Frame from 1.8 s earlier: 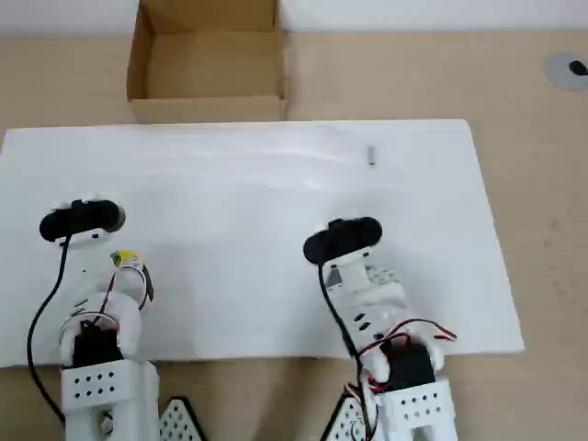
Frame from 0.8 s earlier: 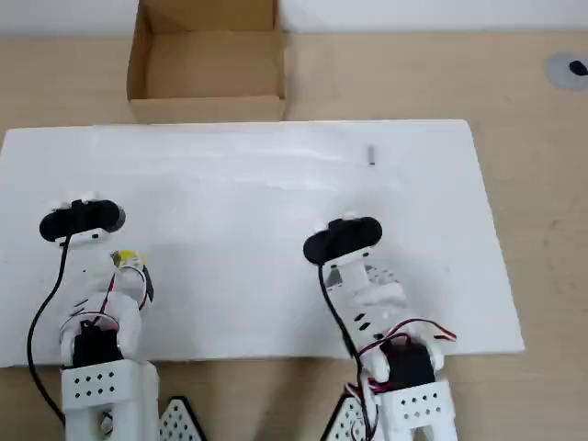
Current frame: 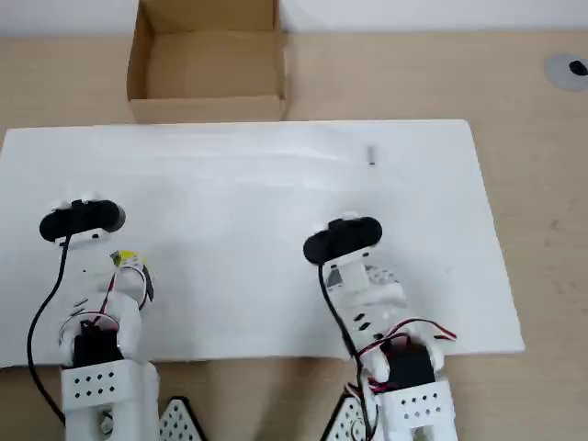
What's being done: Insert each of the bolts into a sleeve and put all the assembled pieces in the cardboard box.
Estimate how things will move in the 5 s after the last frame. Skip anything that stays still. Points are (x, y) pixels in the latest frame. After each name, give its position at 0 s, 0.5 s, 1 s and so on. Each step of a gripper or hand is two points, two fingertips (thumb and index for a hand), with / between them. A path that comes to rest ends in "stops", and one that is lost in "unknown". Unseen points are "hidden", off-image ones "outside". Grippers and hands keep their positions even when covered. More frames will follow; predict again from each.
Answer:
copper bolt: hidden hidden hidden hidden hidden (106, 206) hidden (117, 201) stops
hand on the left: outside outside outside outside outside (77, 209)/(89, 168) (80, 203)/(98, 177) outside outside outside outside
hand on the right: outside outside outside outside outside (231, 170)/(287, 136) (151, 113)/(212, 40) outside outside outside outside

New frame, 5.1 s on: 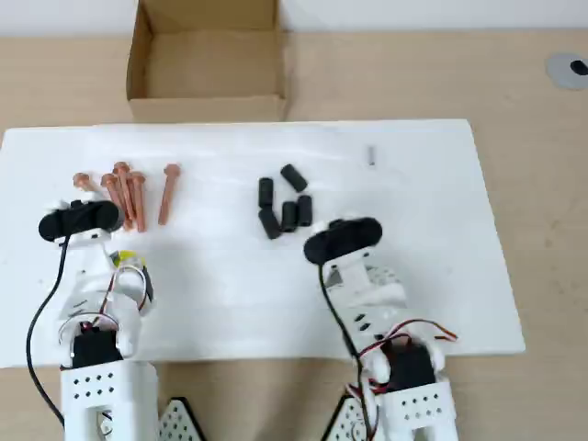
left gripper: (105, 254)/(116, 252) (105, 254)/(116, 252) (105, 254)/(116, 252) (105, 254)/(116, 252) (105, 254)/(117, 252) (84, 240)/(113, 229) (69, 216)/(95, 186) (71, 201)/(96, 175) (79, 204)/(107, 180) (85, 204)/(105, 187) (85, 202)/(96, 194)
right gripper: (342, 264)/(353, 260) (342, 264)/(353, 260) (342, 264)/(353, 260) (342, 264)/(353, 260) (342, 264)/(353, 260) (364, 262)/(379, 259) (357, 231)/(384, 221) (335, 216)/(363, 198) (325, 215)/(352, 192) (316, 214)/(342, 191) (303, 213)/(329, 189)

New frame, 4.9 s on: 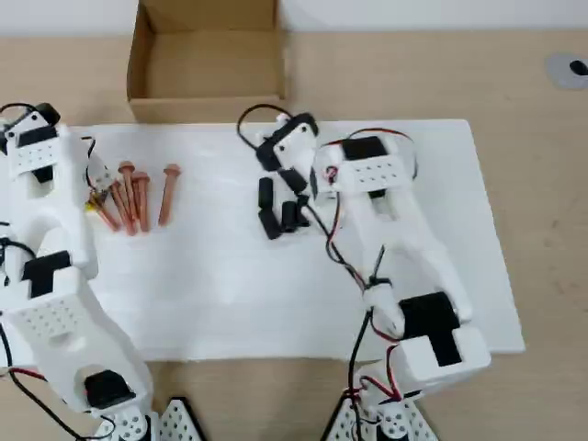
copper bolt: (100, 208) (84, 186) (74, 196) (78, 209) (81, 222) (85, 233) (87, 238) (87, 238) (86, 238) (83, 237) (76, 234)
left gripper: (88, 207)/(98, 198) (74, 182)/(84, 175) (65, 186)/(76, 182) (68, 198)/(79, 193) (71, 209)/(82, 204) (74, 219)/(86, 214) (77, 223)/(89, 218) (77, 225)/(90, 220) (78, 229)/(90, 224) (75, 231)/(88, 225) (69, 230)/(82, 224)
right gripper: (304, 214)/(330, 190) (300, 208)/(325, 185) (272, 194)/(298, 172) (265, 191)/(292, 172) (257, 188)/(286, 173) (251, 193)/(281, 178) (248, 198)/(278, 182) (249, 200)/(278, 184) (250, 201)/(276, 186) (252, 202)/(274, 187) (254, 201)/(272, 189)

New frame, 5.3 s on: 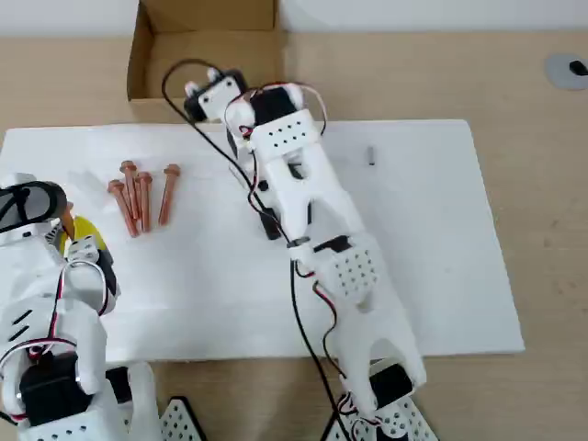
copper bolt: (71, 226) (72, 211) (89, 178) (113, 168) (161, 180) (193, 192) (206, 203) (210, 214) (219, 211) (218, 208) (213, 209)
black sleeve: (260, 178) hidden hidden (229, 234) (228, 240) (228, 245) (230, 248) stops
left gripper: (63, 221)/(76, 216) (65, 205)/(79, 200) (84, 175)/(97, 169) (108, 165)/(124, 159) (153, 177)/(171, 173) (181, 184)/(200, 181) (191, 191)/(211, 188) (195, 203)/(216, 200) (206, 199)/(227, 197) (205, 196)/(226, 194) (198, 197)/(219, 195)
right gripper: (252, 184)/(269, 173) (250, 132)/(271, 119) (245, 181)/(264, 167) (222, 230)/(240, 213) (216, 244)/(233, 226) (216, 249)/(234, 231) (218, 252)/(235, 233) stops

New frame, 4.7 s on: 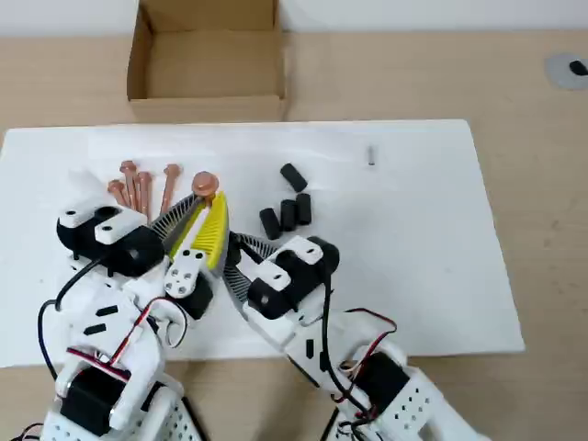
copper bolt: (215, 207) (212, 210) (210, 213) (212, 217) (212, 220) (213, 220) (217, 220) (229, 219) (247, 217) (266, 214) hidden
black sleeve: (231, 248) (230, 251) (231, 250) (232, 250) (232, 251) (232, 251) (232, 251) (237, 246) (252, 233) (267, 220) hidden
left gripper: (201, 194)/(221, 192) (196, 199)/(218, 197) (192, 204)/(215, 200) (193, 209)/(217, 205) (194, 213)/(219, 210) (196, 213)/(220, 210) (202, 213)/(225, 211) (191, 211)/(214, 210) (146, 203)/(176, 199) (101, 195)/(138, 188) (82, 186)/(116, 169)
right gripper: (220, 253)/(237, 233) (220, 256)/(236, 236) (220, 256)/(237, 236) (221, 256)/(238, 236) (221, 256)/(239, 236) (221, 256)/(239, 236) (222, 256)/(239, 236) (228, 249)/(245, 231) (241, 235)/(261, 219) (254, 220)/(277, 206) (254, 125)/(276, 116)

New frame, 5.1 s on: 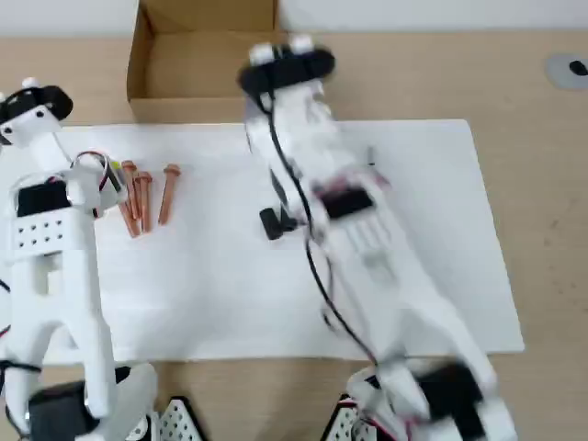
copper bolt: (123, 209) (123, 209) (123, 209) (123, 209) (123, 209) (123, 209) (123, 209) (124, 209) (114, 201) (90, 187) (80, 190)
left gripper: (81, 183)/(115, 164) (91, 191)/(124, 172) (95, 196)/(128, 171) (97, 201)/(129, 172) (96, 203)/(127, 176) (95, 206)/(124, 180) (99, 213)/(125, 187) (106, 214)/(126, 194) (100, 198)/(112, 188) (80, 182)/(93, 174) (73, 186)/(89, 178)
right gripper: (252, 97)/(273, 89) (229, 67)/(249, 61) (242, 83)/(261, 77) (249, 92)/(268, 87) (248, 93)/(268, 87) (247, 94)/(267, 87) (247, 95)/(270, 87) (246, 96)/(273, 87) (249, 92)/(279, 84) (258, 98)/(290, 88) (263, 135)/(295, 120)

